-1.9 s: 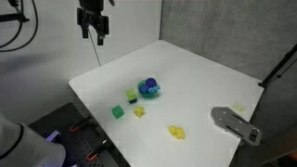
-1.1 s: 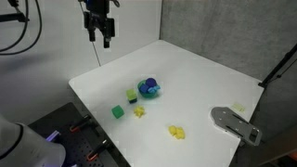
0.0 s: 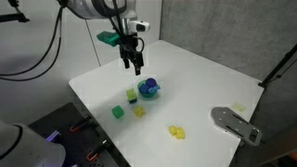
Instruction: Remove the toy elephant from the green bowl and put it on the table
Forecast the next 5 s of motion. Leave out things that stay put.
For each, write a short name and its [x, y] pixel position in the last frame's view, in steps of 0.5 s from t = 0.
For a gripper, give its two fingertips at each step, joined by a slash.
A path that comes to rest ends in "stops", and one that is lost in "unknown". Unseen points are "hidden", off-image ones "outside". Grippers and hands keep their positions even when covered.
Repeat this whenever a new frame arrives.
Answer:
gripper: [138, 74]/[129, 68] [145, 83]/[139, 74] [146, 83]/[141, 75] [148, 84]/[143, 75] [154, 89]/[151, 79] [158, 94]/[155, 83] [159, 94]/[157, 84] [160, 94]/[158, 84] [159, 94]/[157, 85] [159, 92]/[159, 89] [160, 90]/[160, 90]

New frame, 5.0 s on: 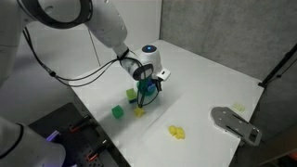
blue toy elephant: [154, 87] [154, 87] [154, 87] [153, 87] [153, 88] [154, 88] [155, 85] [156, 82] [159, 80] [157, 89] [148, 107]
gripper: [160, 90]/[160, 90] [161, 87]/[160, 85] [161, 88]/[158, 80] [157, 89]/[154, 79] [156, 92]/[154, 82] [156, 91]/[155, 85] [156, 87]/[155, 85] [156, 84]/[156, 82] [160, 79]/[160, 77] [165, 84]/[165, 83] [160, 103]/[159, 101]

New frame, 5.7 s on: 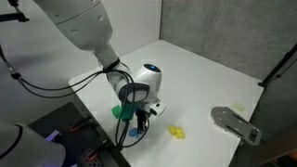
blue toy elephant: [136, 132] [133, 137] [132, 135] [129, 131] stops
gripper: [140, 133]/[140, 131] [135, 139]/[135, 136] [138, 138]/[137, 134] [143, 137]/[141, 126] [150, 127]/[146, 115] [155, 110]/[150, 99] [152, 93]/[147, 83] [141, 84]/[135, 75] [130, 74]/[123, 65] [129, 66]/[118, 59] [128, 63]/[115, 56]

